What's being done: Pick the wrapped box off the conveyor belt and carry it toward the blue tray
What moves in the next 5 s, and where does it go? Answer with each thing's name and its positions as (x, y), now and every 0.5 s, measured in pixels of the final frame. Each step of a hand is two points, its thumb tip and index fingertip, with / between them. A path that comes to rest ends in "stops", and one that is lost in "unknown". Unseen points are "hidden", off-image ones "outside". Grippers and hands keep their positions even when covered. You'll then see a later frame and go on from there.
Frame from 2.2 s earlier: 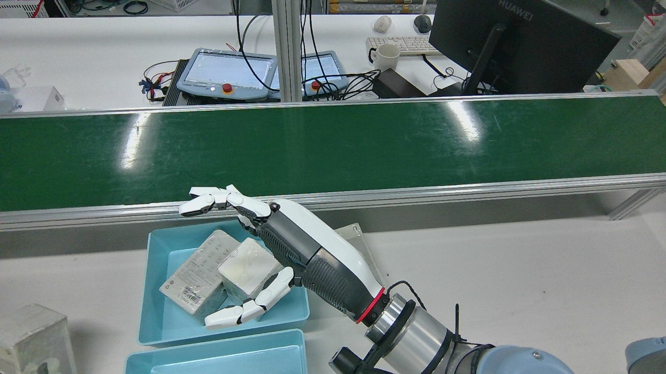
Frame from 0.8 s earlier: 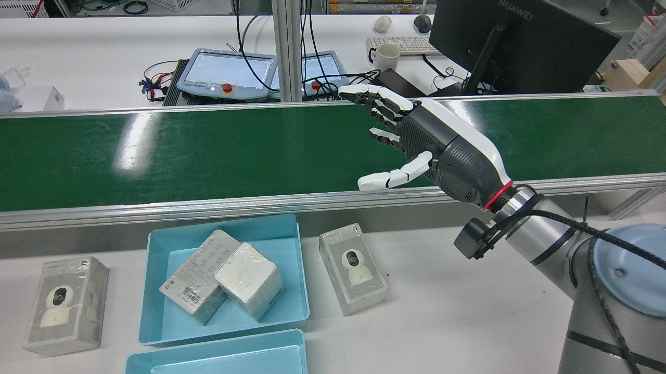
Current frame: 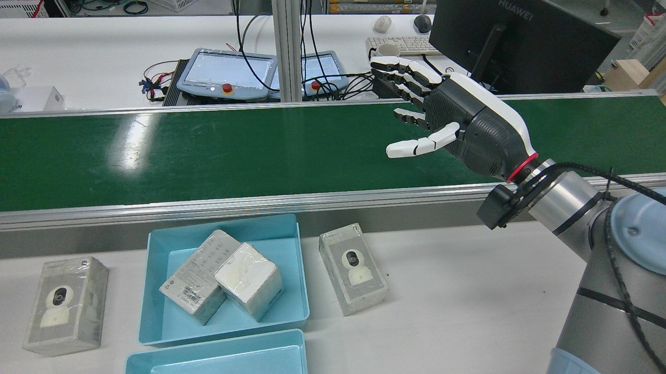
large plastic-wrapped camera box: (68, 305) (68, 305) (68, 305) (68, 305) hidden hidden hidden (2, 121) (7, 119) (15, 118) (45, 114)
small white wrapped box: (249, 280) (249, 280) (249, 280) (249, 280) (249, 280) (250, 279) (256, 273) (262, 266) hidden hidden hidden
five-fingered robot hand: (387, 151)/(370, 61) (400, 150)/(384, 58) (431, 113)/(426, 37) (455, 82)/(460, 18) (448, 75)/(456, 14) (451, 69)/(452, 9) (454, 71)/(457, 12) (458, 74)/(461, 15) (457, 77)/(459, 21) (454, 82)/(452, 28) (448, 69)/(447, 15)

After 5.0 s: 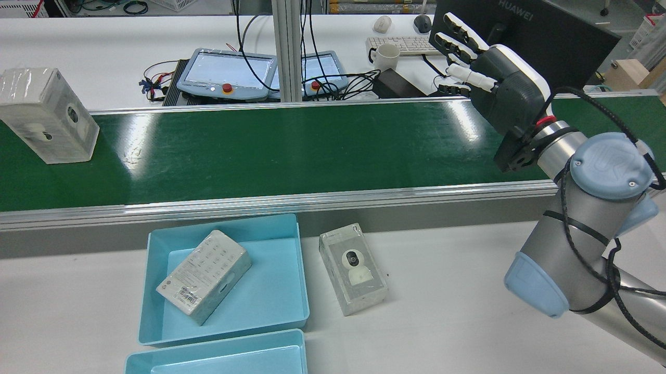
large plastic-wrapped camera box: (47, 114) (61, 114) (77, 113) (104, 112) (122, 112) (142, 111) (162, 109) (178, 109) (197, 108) (225, 107) (241, 107)
white box with barcode label: (204, 276) (204, 276) (210, 280) (235, 292) (238, 287) hidden hidden hidden hidden hidden hidden
five-fingered robot hand: (447, 69)/(446, 15) (442, 68)/(439, 13) (443, 68)/(437, 15) (442, 71)/(437, 18) (438, 73)/(435, 18) (433, 79)/(434, 17) (428, 81)/(427, 24) (432, 75)/(419, 28) (400, 97)/(407, 27) (371, 94)/(384, 22) (359, 93)/(371, 23)

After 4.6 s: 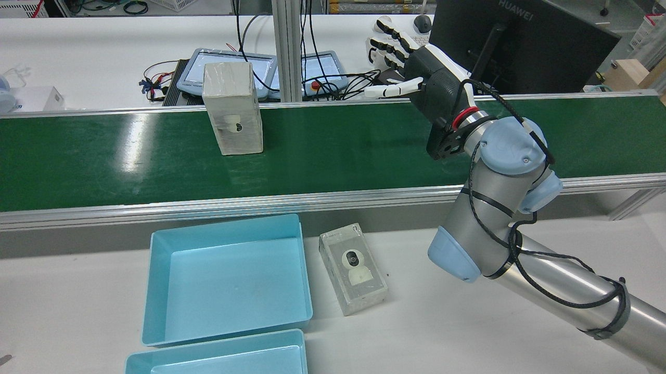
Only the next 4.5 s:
large plastic-wrapped camera box: (233, 107) (243, 107) (261, 106) (281, 106) (295, 105) (317, 106) (326, 108) (298, 118) (245, 162) (216, 187)
five-fingered robot hand: (364, 91)/(377, 21) (357, 93)/(369, 24) (347, 102)/(358, 33) (339, 106)/(349, 38) (332, 107)/(340, 41) (324, 103)/(332, 57) (321, 100)/(327, 66) (299, 99)/(294, 68) (248, 153)/(236, 99) (209, 192)/(198, 116)

